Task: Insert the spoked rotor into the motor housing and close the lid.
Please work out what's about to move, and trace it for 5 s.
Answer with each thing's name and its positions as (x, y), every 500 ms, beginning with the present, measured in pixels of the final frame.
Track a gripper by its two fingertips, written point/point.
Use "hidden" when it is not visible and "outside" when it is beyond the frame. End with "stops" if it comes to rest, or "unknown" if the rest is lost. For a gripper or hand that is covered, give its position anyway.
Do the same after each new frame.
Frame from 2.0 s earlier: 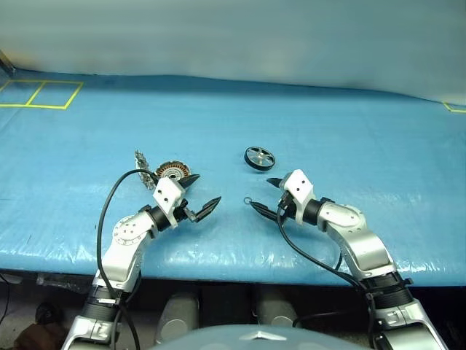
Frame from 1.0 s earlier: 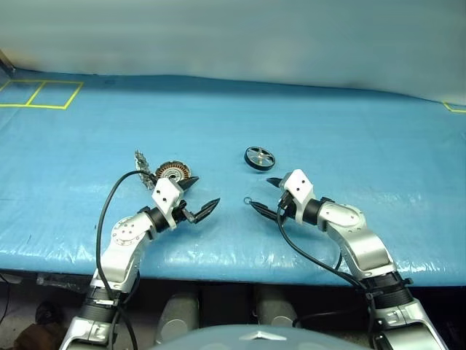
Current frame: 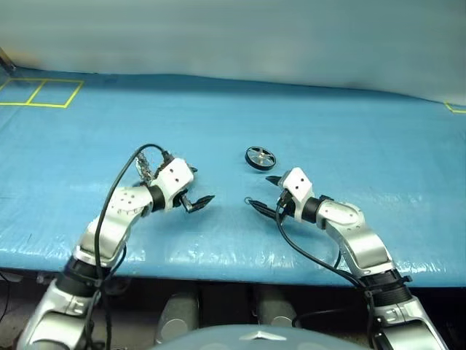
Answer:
motor housing with copper coils: (173, 179) (173, 179) (173, 179) (173, 179) (173, 179) (174, 180) (174, 180) (174, 180) (173, 181) (172, 182) (187, 176)
round metal housing lid: (143, 169) hidden hidden hidden hidden hidden hidden hidden hidden hidden (162, 152)
left gripper: (197, 170)/(215, 196) (205, 157)/(211, 198) (184, 156)/(187, 190) (170, 161)/(164, 200) (168, 164)/(161, 202) (172, 165)/(167, 201) (173, 164)/(169, 200) (173, 166)/(168, 203) (173, 169)/(170, 205) (173, 179)/(168, 197) (187, 172)/(177, 189)

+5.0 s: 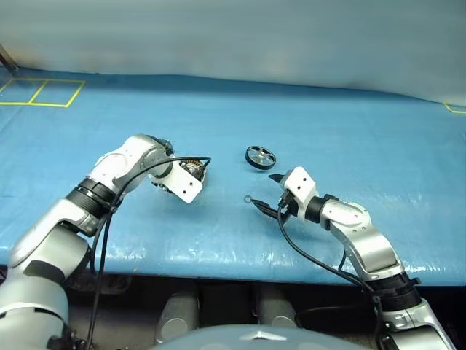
motor housing with copper coils: (187, 176) (218, 179) (218, 196) stops
round metal housing lid: (162, 152) (205, 149) (210, 163) (213, 163) (209, 163) stops
small metal washer: (248, 200) (248, 200) (248, 200) (248, 200) (248, 200) (245, 199) (245, 199) (247, 199) (243, 198) (219, 195) (215, 195)
left gripper: (187, 172)/(177, 189) (219, 176)/(206, 192) (218, 192)/(204, 207) (218, 194)/(200, 206) (206, 190)/(187, 204) (213, 172)/(210, 211) (197, 172)/(209, 204) (188, 178)/(204, 205) (184, 187)/(202, 210) (190, 190)/(207, 214) (191, 191)/(209, 215)
right gripper: (268, 176)/(250, 200) (274, 181)/(255, 203) (279, 183)/(258, 203) (277, 180)/(256, 201) (269, 182)/(249, 202) (260, 185)/(242, 205) (256, 188)/(241, 203) (251, 192)/(244, 200) (243, 194)/(241, 198) (218, 192)/(217, 195) (215, 192)/(213, 196)

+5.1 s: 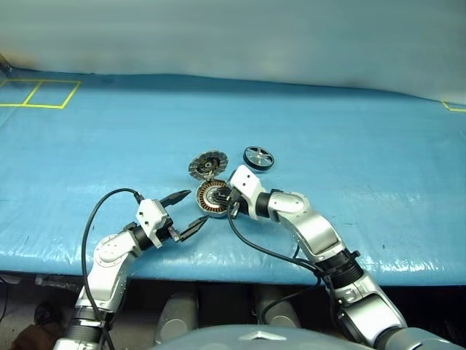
right gripper: (216, 192)/(213, 196) (214, 192)/(212, 196) (215, 192)/(212, 197) (217, 190)/(213, 198) (217, 188)/(213, 196) (215, 189)/(215, 192) (215, 191)/(213, 194) (241, 170)/(239, 172) (263, 156)/(261, 163) (264, 163)/(261, 167) (261, 166)/(259, 170)

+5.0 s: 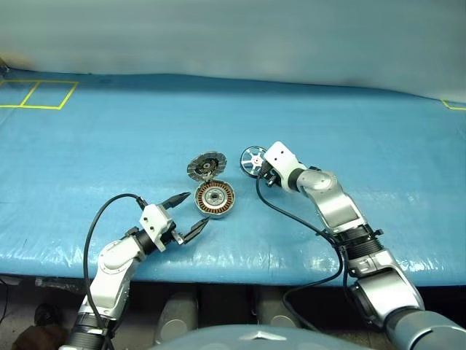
spoked rotor: (256, 162) (252, 164) (251, 175) (237, 189) (221, 190) (216, 190) (217, 192) (217, 192) (217, 193) (216, 195) (216, 197)
right gripper: (261, 166)/(259, 170) (258, 168)/(256, 172) (259, 179)/(256, 183) (245, 193)/(243, 197) (230, 193)/(228, 197) (226, 192)/(223, 196) (225, 193)/(223, 198) (225, 194)/(223, 198) (225, 192)/(224, 199) (228, 186)/(227, 193) (235, 174)/(234, 176)

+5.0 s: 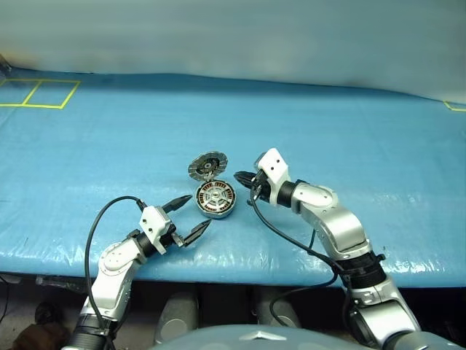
round metal housing lid: (208, 166) (208, 166) (208, 166) (206, 166) (212, 179) (216, 190) (217, 188) (218, 188) (217, 196) stops
left gripper: (192, 195)/(211, 219) (175, 173)/(185, 184) (174, 155)/(177, 157) (204, 151)/(205, 154) (218, 175)/(218, 178) (227, 205)/(227, 208) (229, 210)/(229, 213) (223, 175)/(224, 178) (225, 196)/(225, 199) (216, 185)/(217, 188) (206, 191)/(207, 194)
right gripper: (235, 174)/(234, 176) (249, 174)/(248, 177) (256, 179)/(254, 182) (256, 185)/(254, 187) (256, 187)/(255, 189) (257, 184)/(255, 187) (256, 181)/(255, 183) (256, 178)/(254, 180) (255, 179)/(254, 181) (241, 174)/(240, 177) (232, 176)/(226, 184)

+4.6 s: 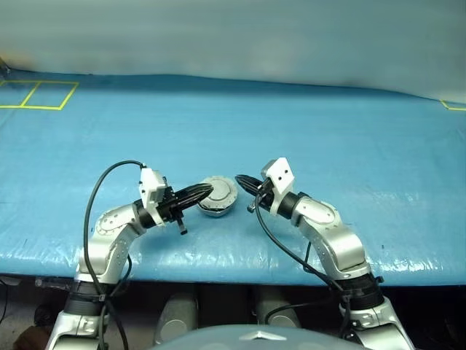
motor housing with copper coils: (216, 198) (215, 198) (215, 198) (213, 197) (212, 195) (211, 193) (209, 192) (207, 191) (206, 191) (209, 192) (211, 192)
round metal housing lid: (218, 192) (217, 192) (215, 192) (214, 192) (213, 191) (210, 189) (208, 188) (206, 188) (205, 188) (209, 189) (211, 190)
left gripper: (213, 186)/(213, 189) (204, 192)/(206, 195) (196, 198)/(198, 201) (191, 204)/(193, 207) (190, 206)/(192, 209) (189, 207)/(190, 210) (188, 208)/(190, 210) (187, 207)/(189, 210) (188, 205)/(189, 208) (192, 195)/(193, 198) (194, 189)/(195, 192)
right gripper: (237, 175)/(235, 178) (230, 177)/(224, 186) (224, 178)/(213, 194) (220, 179)/(205, 197) (219, 177)/(202, 193) (218, 176)/(200, 191) (215, 175)/(197, 191) (213, 176)/(195, 191) (212, 176)/(194, 190) (215, 176)/(196, 191) (219, 174)/(199, 191)

